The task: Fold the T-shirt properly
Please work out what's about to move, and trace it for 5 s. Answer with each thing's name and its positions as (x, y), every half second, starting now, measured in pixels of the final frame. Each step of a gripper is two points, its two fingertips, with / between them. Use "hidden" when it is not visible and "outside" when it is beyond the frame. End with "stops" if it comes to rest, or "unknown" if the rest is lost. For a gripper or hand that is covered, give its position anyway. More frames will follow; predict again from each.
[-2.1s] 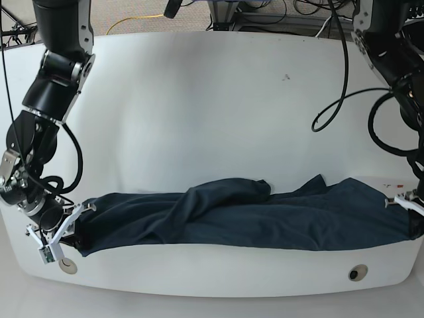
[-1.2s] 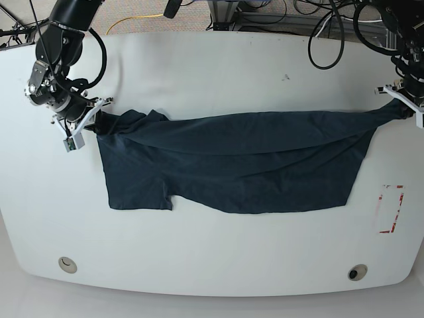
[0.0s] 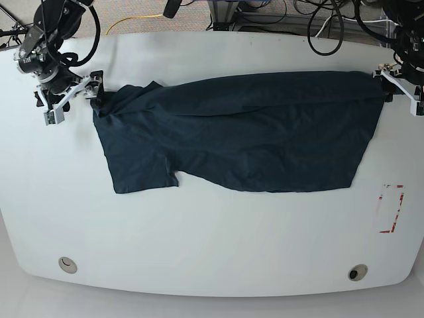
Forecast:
dark blue T-shirt: (238, 131) (238, 131) (238, 131) (239, 130) (240, 130) (240, 129) (240, 129) (240, 129) (240, 129) (240, 131) (241, 142)
robot's left gripper: (415, 107)/(390, 106) (417, 118)/(393, 115) (417, 127)/(392, 124) (416, 135)/(391, 132) outside/(404, 154) (423, 166)/(397, 172) (388, 173)/(364, 180) (363, 182)/(341, 190) (340, 187)/(322, 189) (333, 187)/(332, 187) (355, 208)/(354, 208)
robot's right gripper: (101, 110)/(69, 113) (94, 93)/(66, 93) (86, 121)/(64, 116) (100, 125)/(82, 118) (125, 133)/(108, 128) (119, 124)/(117, 124) (119, 124)/(117, 124) (119, 124)/(117, 124) (119, 127)/(117, 126) (117, 131)/(115, 131) (103, 159)/(102, 159)

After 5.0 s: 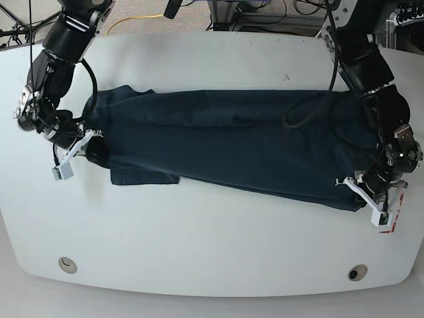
dark blue T-shirt: (241, 142) (242, 177) (239, 237) (231, 274) (224, 265) (217, 219) (214, 171) (223, 145) (225, 131) (227, 125) (228, 122)
robot's left gripper: (355, 208)/(354, 208) (381, 236)/(379, 236) (406, 296)/(405, 297) outside outside (383, 261)/(381, 261) (376, 176)/(375, 176) (380, 120)/(378, 120) (376, 97)/(374, 97) (379, 92)/(372, 92) (388, 96)/(366, 94)
robot's right gripper: (103, 159)/(102, 159) (98, 214)/(97, 214) (79, 288)/(78, 288) outside outside (56, 254)/(55, 255) (83, 161)/(82, 161) (100, 107)/(99, 108) (107, 81)/(106, 81) (110, 70)/(98, 75) (101, 81)/(68, 93)

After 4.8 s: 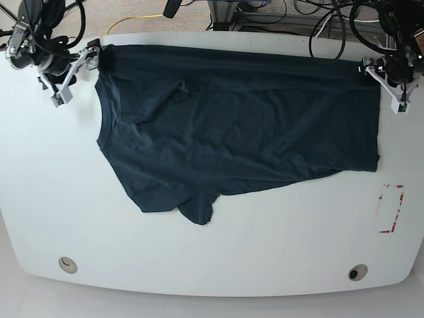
robot's left gripper: (389, 90)/(367, 89) (390, 120)/(368, 119) (379, 106)/(355, 102) (374, 96)/(351, 91) (371, 96)/(348, 91) (371, 96)/(348, 91) (371, 95)/(348, 91) (371, 96)/(349, 91) (377, 96)/(355, 89) (381, 90)/(359, 83) (374, 85)/(352, 76)
robot's right gripper: (110, 71)/(80, 82) (106, 89)/(73, 102) (145, 103)/(113, 121) (149, 109)/(121, 122) (139, 115)/(131, 118) (134, 124)/(133, 125) (135, 133)/(133, 133) (136, 126)/(119, 134) (110, 83)/(88, 91) (119, 67)/(97, 74) (127, 68)/(107, 76)

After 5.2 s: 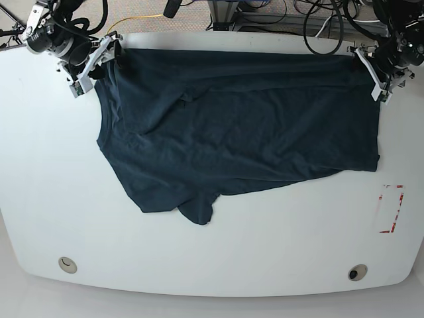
robot's left gripper: (375, 84)/(353, 76) (374, 85)/(352, 76) (371, 87)/(350, 77) (371, 88)/(350, 79) (371, 88)/(350, 79) (371, 88)/(350, 79) (375, 85)/(353, 75) (374, 100)/(352, 89) (395, 110)/(372, 105) (380, 90)/(359, 85) (380, 81)/(365, 77)
robot's right gripper: (126, 69)/(105, 77) (131, 66)/(101, 76) (124, 66)/(96, 77) (95, 71)/(67, 83) (73, 81)/(45, 91) (96, 78)/(67, 86) (118, 77)/(104, 82) (110, 73)/(104, 75) stops

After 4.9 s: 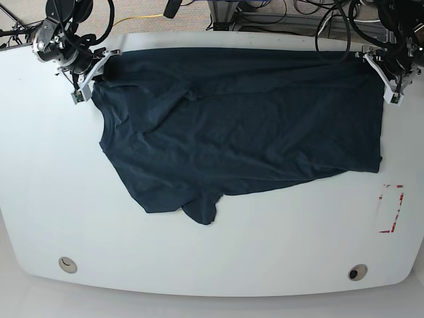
robot's left gripper: (382, 82)/(362, 77) (376, 79)/(373, 79) (379, 98)/(375, 97) (385, 107)/(380, 105) (405, 121)/(382, 113) (383, 98)/(362, 90) (375, 90)/(369, 88) (379, 95)/(377, 94) (382, 105)/(380, 104) (393, 112)/(386, 110) (402, 117)/(385, 111)

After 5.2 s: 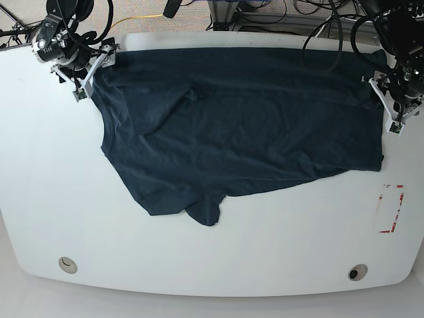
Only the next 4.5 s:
robot's left gripper: (393, 112)/(376, 106) (392, 111)/(375, 105) (392, 110)/(375, 105) (392, 110)/(375, 104) (391, 110)/(375, 104) (391, 110)/(374, 104) (391, 111)/(375, 105) (414, 148)/(385, 151) (399, 162)/(375, 172) (389, 161)/(367, 172)
robot's right gripper: (114, 70)/(92, 76) (105, 106)/(76, 114) (109, 158)/(83, 161) (131, 203)/(108, 203) (145, 205)/(124, 203) (152, 200)/(131, 200) (165, 199)/(149, 199) (157, 197)/(155, 197) (157, 197)/(155, 197) (154, 195)/(152, 195)

